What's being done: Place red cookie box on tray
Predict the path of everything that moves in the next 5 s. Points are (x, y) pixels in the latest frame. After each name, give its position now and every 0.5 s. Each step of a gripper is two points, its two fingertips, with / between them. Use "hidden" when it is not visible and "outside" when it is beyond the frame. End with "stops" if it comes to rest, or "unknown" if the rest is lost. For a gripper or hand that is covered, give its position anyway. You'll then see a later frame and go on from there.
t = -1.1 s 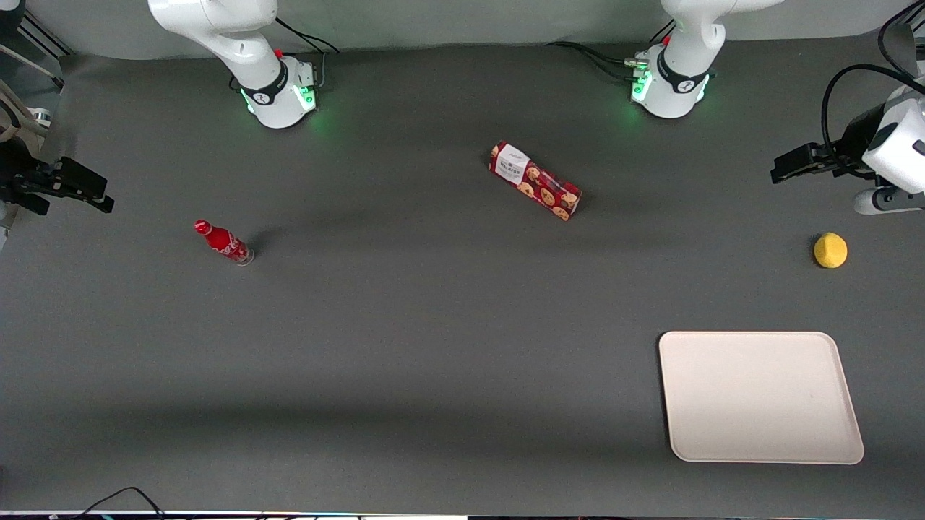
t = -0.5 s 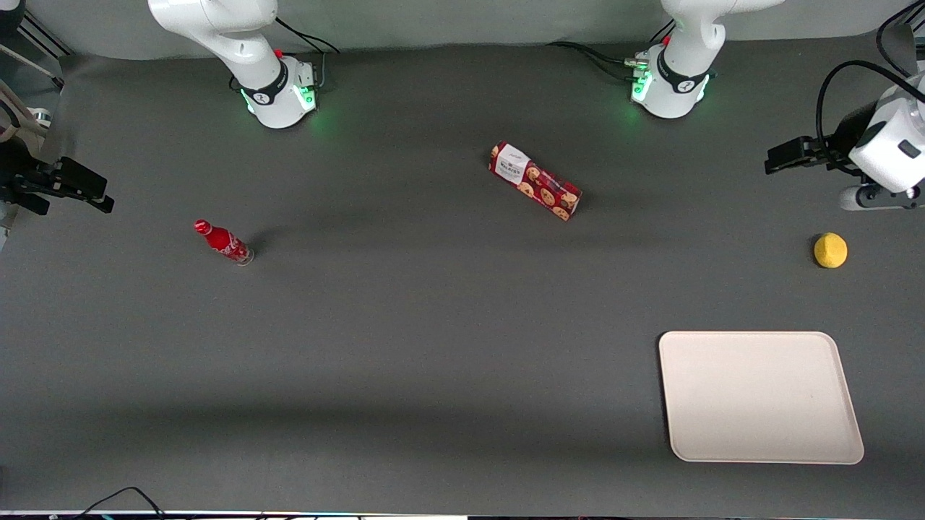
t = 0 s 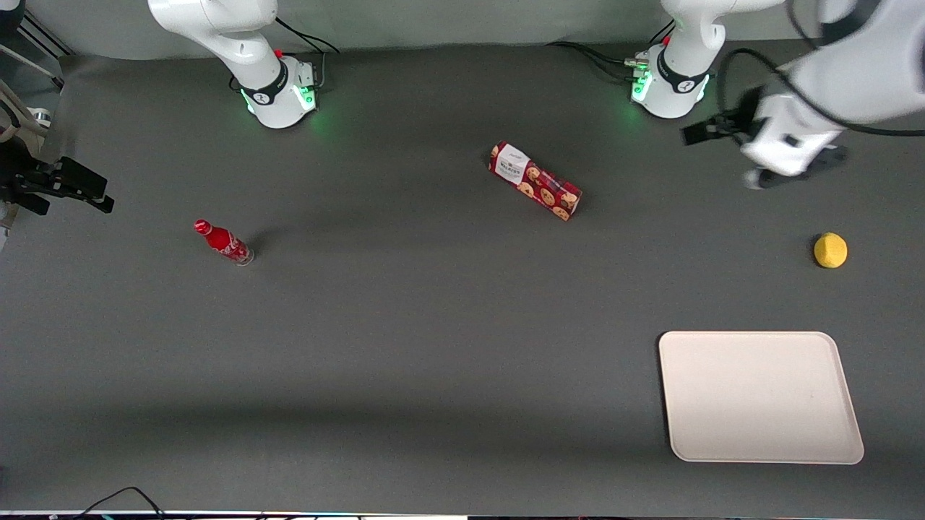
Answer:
red cookie box: (535, 182) (535, 182) (535, 182) (537, 182) (541, 182) (559, 198) (622, 214) (750, 229) (830, 285) (852, 366) (851, 385)
gripper: (686, 138)/(737, 121) (569, 153)/(603, 124) (541, 174)/(567, 148) (527, 178)/(552, 155) (532, 178)/(545, 166) (552, 191)/(554, 190) (609, 217)/(611, 215) (745, 223)/(748, 222) (875, 278)/(879, 278) (853, 362)/(856, 363) (853, 379)/(857, 379)

